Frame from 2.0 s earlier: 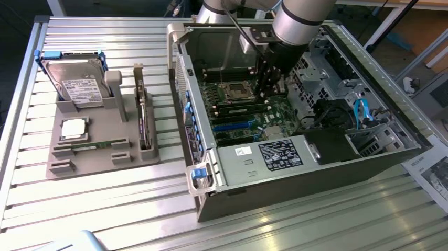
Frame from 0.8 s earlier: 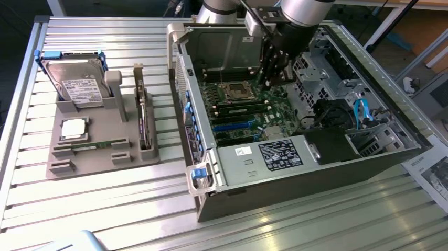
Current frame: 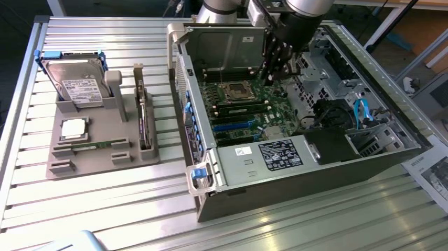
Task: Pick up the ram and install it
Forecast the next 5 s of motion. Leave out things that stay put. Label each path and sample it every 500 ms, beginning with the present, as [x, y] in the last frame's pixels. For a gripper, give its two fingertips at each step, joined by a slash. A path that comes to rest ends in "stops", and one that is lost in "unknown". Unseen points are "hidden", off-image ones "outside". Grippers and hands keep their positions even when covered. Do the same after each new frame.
gripper: [256, 108]/[256, 113] [257, 105]/[257, 110] [257, 104]/[257, 109] [257, 104]/[257, 109] [257, 104]/[257, 109] [257, 106]/[257, 106] [259, 106]/[259, 106] [274, 107]/[274, 107] [279, 108]/[279, 108] [279, 110]/[279, 110] [277, 114]/[277, 114]

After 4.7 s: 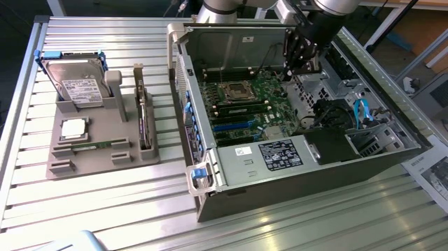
gripper: [278, 111]/[278, 111] [277, 117]/[277, 117] [275, 120]/[276, 121] [275, 123]/[275, 123] [274, 125]/[274, 125] [273, 127]/[273, 127] [272, 130]/[272, 130] [272, 133]/[272, 133] [271, 136]/[271, 136] stops

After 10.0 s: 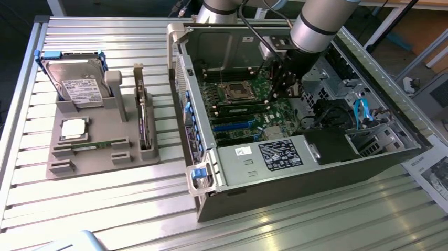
gripper: [269, 135]/[269, 136] [269, 135]/[269, 135] [265, 135]/[265, 135] [259, 135]/[259, 135] [254, 135]/[254, 135] [248, 135]/[248, 135] [243, 135]/[243, 135] [239, 134]/[239, 134] stops

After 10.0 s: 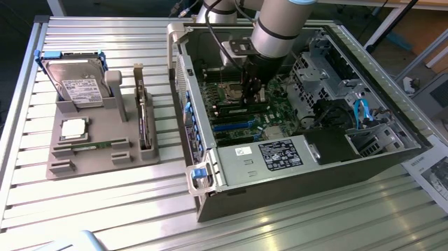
gripper: [237, 136]/[237, 136] [237, 135]/[237, 135] [237, 134]/[237, 134] [236, 133]/[236, 134] [234, 133]/[234, 133] [231, 133]/[231, 133] [226, 133]/[226, 133] [221, 133]/[221, 133] [217, 133]/[217, 133] stops

